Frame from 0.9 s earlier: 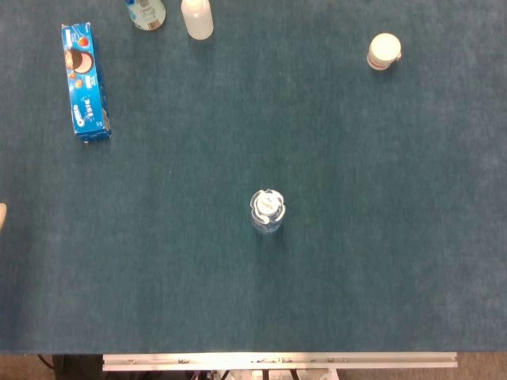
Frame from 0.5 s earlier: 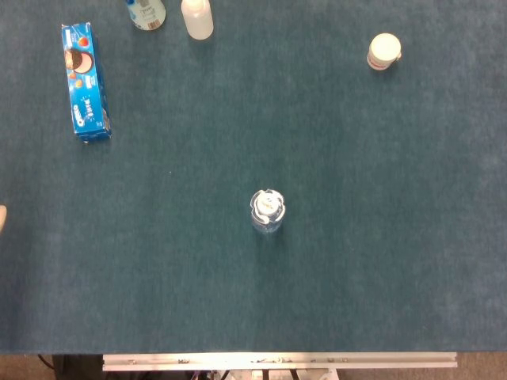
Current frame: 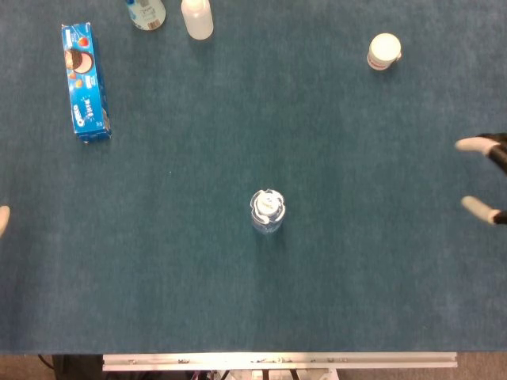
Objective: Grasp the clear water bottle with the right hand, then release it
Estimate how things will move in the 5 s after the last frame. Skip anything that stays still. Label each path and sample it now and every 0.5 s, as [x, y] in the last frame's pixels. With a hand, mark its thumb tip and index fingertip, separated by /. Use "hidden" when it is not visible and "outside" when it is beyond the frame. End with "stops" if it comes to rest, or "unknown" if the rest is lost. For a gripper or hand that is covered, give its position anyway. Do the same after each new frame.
right robot hand: [464, 200]/[457, 145] [373, 222]/[357, 166] [308, 231]/[288, 178] [277, 232]/[260, 190] [269, 232]/[255, 195] [272, 229]/[250, 172] [271, 229]/[256, 190] [272, 228]/[252, 179] [272, 230]/[257, 191] [287, 233]/[262, 153] [349, 214]/[331, 133]

